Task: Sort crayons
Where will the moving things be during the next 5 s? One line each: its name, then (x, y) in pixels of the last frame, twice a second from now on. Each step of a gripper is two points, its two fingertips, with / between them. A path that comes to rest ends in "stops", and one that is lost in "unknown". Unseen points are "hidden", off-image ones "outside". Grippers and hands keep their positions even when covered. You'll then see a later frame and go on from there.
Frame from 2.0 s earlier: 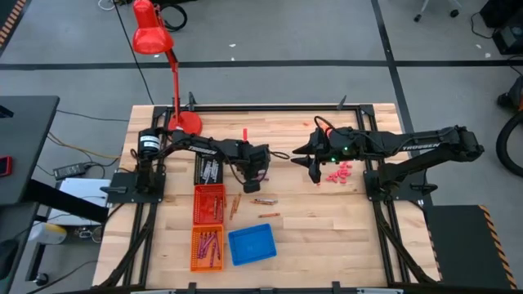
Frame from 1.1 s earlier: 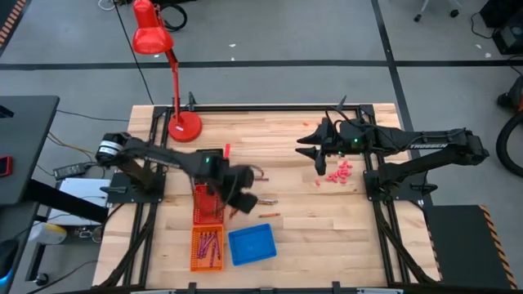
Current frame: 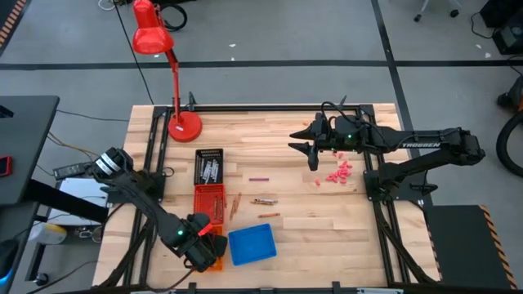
robot's left gripper: (208, 242)/(210, 242) (209, 243)/(218, 245) (233, 199)/(240, 203) (255, 171)/(257, 178) (259, 174)/(260, 181) (257, 179)/(258, 183) (253, 182)/(253, 183) (247, 194)/(248, 195) (220, 234)/(222, 235) (205, 241)/(207, 242) (209, 244)/(211, 245)

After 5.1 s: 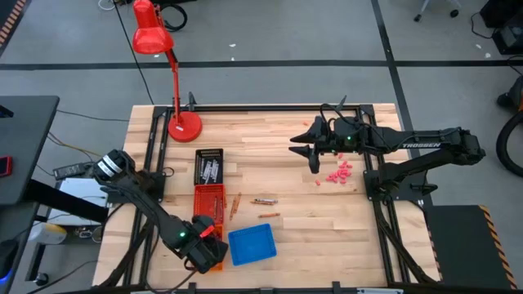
robot's left gripper: (209, 243)/(212, 245) (211, 240)/(219, 243) (226, 211)/(231, 219) (213, 194)/(218, 202) (196, 176)/(201, 183) (191, 174)/(197, 181) (197, 175)/(203, 182) (204, 178)/(211, 183) stops
robot's right gripper: (289, 147)/(291, 140) (286, 152)/(287, 145) (279, 184)/(278, 177) (277, 197)/(276, 191) (275, 198)/(273, 189) (272, 202)/(270, 193) (271, 204)/(269, 194) (268, 203)/(265, 193) (266, 202)/(265, 193) (270, 199)/(268, 190) (271, 194)/(270, 184)

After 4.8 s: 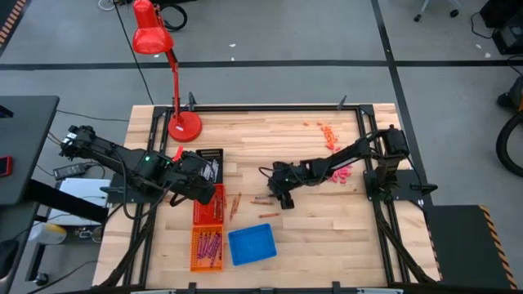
gray crayon: (265, 197) (263, 192) (264, 192) (266, 187) (256, 174) (249, 161) (245, 149) (236, 133) (234, 122) stops
robot's left gripper: (204, 178)/(210, 184) (204, 179)/(210, 185) (205, 180)/(211, 186) (206, 173)/(212, 179) (225, 159)/(230, 167) (221, 146)/(225, 154) (221, 156)/(224, 163) (228, 137)/(232, 143) (228, 123)/(231, 129) (234, 116)/(236, 122) (237, 117)/(238, 119)
robot's right gripper: (270, 195)/(268, 185) (274, 194)/(273, 188) (274, 192)/(274, 192) (275, 188)/(275, 187) (267, 179)/(267, 178) (259, 161)/(259, 160) (255, 153)/(255, 152) (244, 139)/(244, 138) (242, 128)/(242, 127) stops

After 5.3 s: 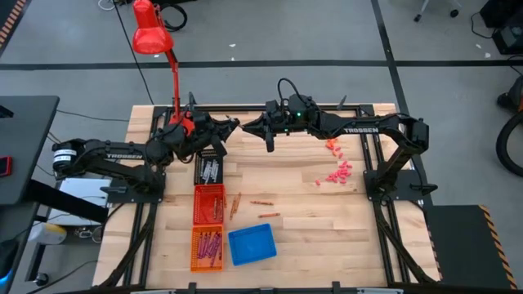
gray crayon: (234, 121) (230, 135) hidden hidden (208, 174) (208, 174) hidden hidden hidden hidden hidden
robot's left gripper: (238, 119)/(238, 120) (233, 133)/(234, 134) (212, 159)/(214, 159) (208, 171)/(213, 173) (217, 168)/(223, 170) (228, 165)/(233, 167) (239, 173)/(243, 174) (238, 169)/(243, 170) stops
robot's right gripper: (243, 128)/(244, 127) (252, 133)/(254, 129) (258, 136)/(260, 131) (258, 137)/(259, 132) (259, 145)/(260, 139) (267, 176)/(266, 169) (269, 199)/(267, 189) (267, 205)/(264, 195) (267, 210)/(266, 200) (267, 207)/(267, 203) (271, 200)/(271, 200)

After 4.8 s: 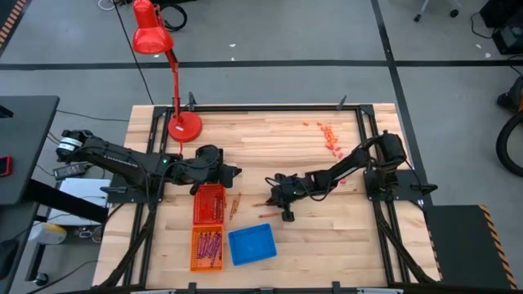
orange crayon: (262, 204) (265, 190) (266, 170) (262, 153) (262, 153) (262, 151) (262, 151) (261, 151) (261, 151) hidden hidden
robot's left gripper: (238, 168)/(242, 170) (239, 170)/(243, 173) (248, 174)/(252, 177) (254, 163)/(257, 167) (254, 152)/(258, 157) (254, 147)/(258, 153) (255, 146)/(259, 151) (256, 146)/(259, 151) (257, 148)/(258, 149) (258, 151)/(258, 152) (241, 182)/(241, 183)
robot's right gripper: (269, 203)/(269, 203) (272, 192)/(272, 191) (270, 171)/(270, 170) (269, 152)/(269, 151) (268, 156)/(268, 155) (268, 154)/(268, 153) (267, 153)/(267, 152) (267, 154)/(267, 153) (267, 154)/(267, 153) (267, 163)/(267, 158) (280, 178)/(281, 169)

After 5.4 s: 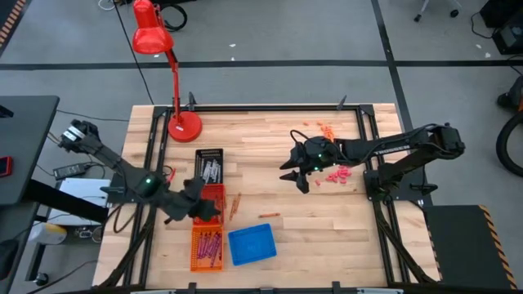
robot's left gripper: (219, 211)/(220, 212) (242, 226)/(243, 227) (255, 231)/(258, 235) (255, 233)/(259, 240) (257, 231)/(261, 238) (254, 240)/(258, 247) (256, 233)/(260, 240) (261, 233)/(265, 240) (261, 242)/(261, 242) (262, 241)/(262, 241) (252, 220)/(252, 221)
robot's right gripper: (280, 177)/(280, 169) (282, 178)/(283, 169) (285, 184)/(284, 175) (286, 200)/(284, 190) (285, 199)/(283, 189) (285, 198)/(283, 189) (283, 198)/(281, 188) (282, 197)/(280, 187) (282, 197)/(280, 188) (282, 210)/(279, 200) (278, 221)/(274, 212)

